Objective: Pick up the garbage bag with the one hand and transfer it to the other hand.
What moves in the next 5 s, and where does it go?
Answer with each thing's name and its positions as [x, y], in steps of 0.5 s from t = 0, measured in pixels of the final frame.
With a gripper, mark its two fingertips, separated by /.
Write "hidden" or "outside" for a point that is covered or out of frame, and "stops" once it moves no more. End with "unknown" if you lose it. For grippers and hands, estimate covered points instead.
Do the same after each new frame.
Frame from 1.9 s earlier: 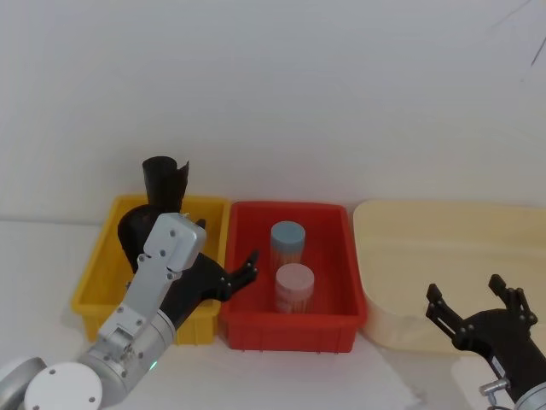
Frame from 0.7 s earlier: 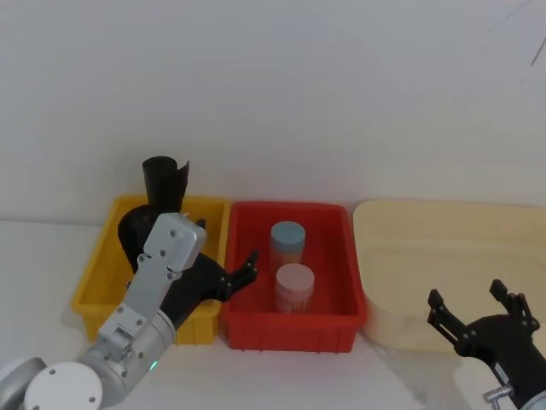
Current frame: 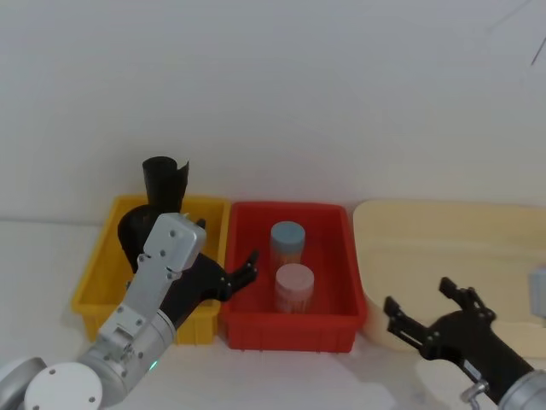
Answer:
pink-lidded toothpick jar: [294, 291] [294, 291] [294, 291] [294, 291] [294, 291] [296, 289] [299, 281] [324, 239] [390, 184] [419, 223] [447, 261]
robot's right gripper: [387, 303]/[439, 282] [332, 301]/[376, 271] [303, 301]/[342, 267] [293, 300]/[329, 265] [286, 295]/[321, 261] [281, 292]/[311, 262] [284, 285]/[306, 263] [312, 235]/[337, 213] [379, 181]/[408, 161] [417, 209]/[446, 189] [423, 228]/[462, 199]

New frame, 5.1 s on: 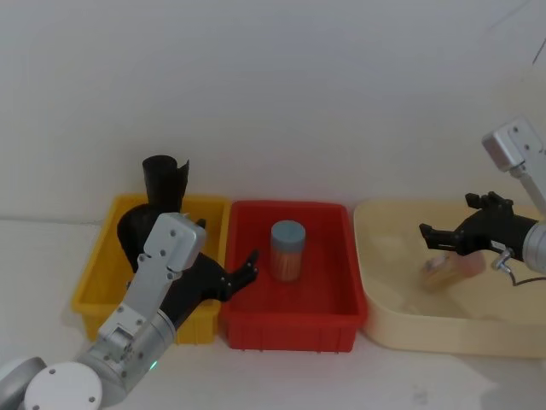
pink-lidded toothpick jar: [453, 268] [471, 285] [473, 290] stops
black garbage bag roll with red label: [150, 259] [150, 259] [150, 259] [150, 259] [150, 259] [150, 259] [150, 259] [150, 259] [154, 259] [167, 244] [192, 193]
robot's left gripper: [207, 218]/[258, 250] [213, 221]/[263, 254] [191, 248]/[241, 283] [143, 261]/[198, 294] [102, 242]/[160, 271] [95, 215]/[153, 242] [115, 207]/[171, 229] [134, 214]/[186, 232] [150, 220]/[181, 230] [162, 208]/[188, 217] [188, 148]/[213, 157]

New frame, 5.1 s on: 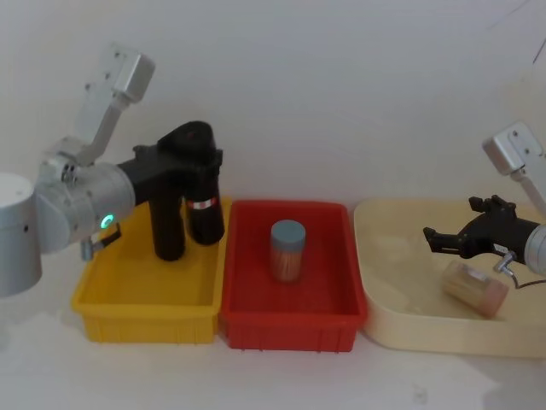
black garbage bag roll with red label: [198, 181] [251, 171] [282, 164] [293, 160] [296, 159] [297, 158] [298, 158] [297, 158] [296, 159] [297, 159] [318, 151]
robot's left gripper: [195, 139]/[220, 149] [256, 126]/[278, 137] [290, 124]/[312, 135] [298, 121]/[320, 133] [301, 120]/[323, 132] [301, 120]/[323, 132] [302, 120]/[323, 132] [302, 120]/[324, 132] [302, 120]/[324, 132] [297, 118]/[329, 134] [290, 114]/[335, 138]
robot's right gripper: [426, 233]/[468, 203] [426, 233]/[468, 203] [426, 233]/[468, 203] [413, 228]/[454, 197] [358, 205]/[397, 172] [309, 187]/[346, 156] [287, 188]/[321, 159] [273, 178]/[308, 151] [267, 170]/[296, 149] [270, 165]/[289, 150] [293, 155]/[314, 142]

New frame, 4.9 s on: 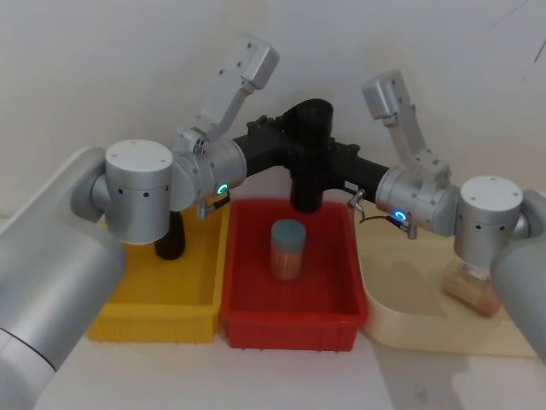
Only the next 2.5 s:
black garbage bag roll with red label: [307, 154] [359, 139] [417, 153] [434, 210] [435, 224] [435, 224]
robot's right gripper: [285, 159]/[305, 145] [337, 142]/[359, 130] [396, 151]/[420, 140] [416, 191]/[449, 172] [419, 208]/[459, 182] [425, 207]/[467, 182]

